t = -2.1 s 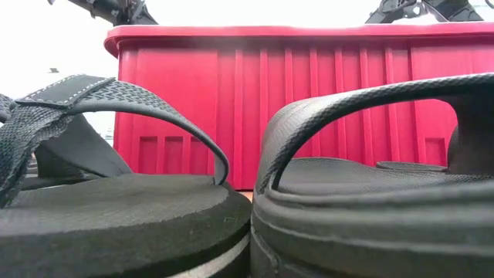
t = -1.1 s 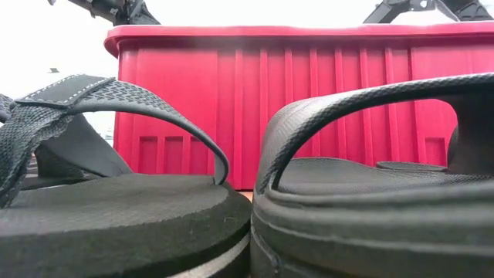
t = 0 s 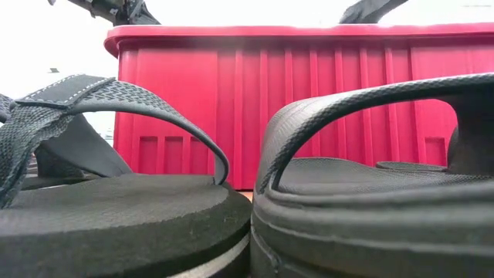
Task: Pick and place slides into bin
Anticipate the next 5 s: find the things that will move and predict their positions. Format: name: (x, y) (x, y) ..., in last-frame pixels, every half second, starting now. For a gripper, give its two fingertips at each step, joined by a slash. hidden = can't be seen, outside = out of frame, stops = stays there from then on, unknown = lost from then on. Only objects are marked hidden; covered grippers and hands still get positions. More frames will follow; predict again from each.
right gripper: outside outside outside outside (369, 22)/(373, 21) (379, 16)/(385, 16) (390, 11)/(396, 11) (403, 9)/(408, 9) stops

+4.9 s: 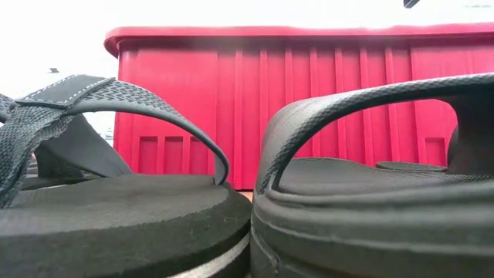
black rubber slide sandal: (457, 170) (457, 170) (457, 170) (457, 170) (457, 170) (457, 170) (457, 170) (458, 170) (461, 162) (463, 91) hidden
right gripper: (404, 7)/(410, 8) outside outside (421, 8)/(432, 9) (408, 30)/(437, 35) (424, 86)/(458, 96) (438, 131)/(483, 139) (456, 144)/(482, 147) (465, 137)/(483, 139) (479, 63)/(489, 65) outside

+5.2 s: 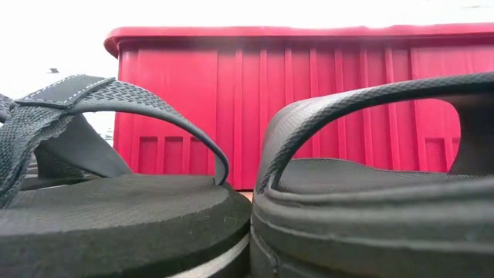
black rubber slide sandal: hidden hidden (362, 8) (340, 17) hidden hidden hidden hidden hidden hidden hidden

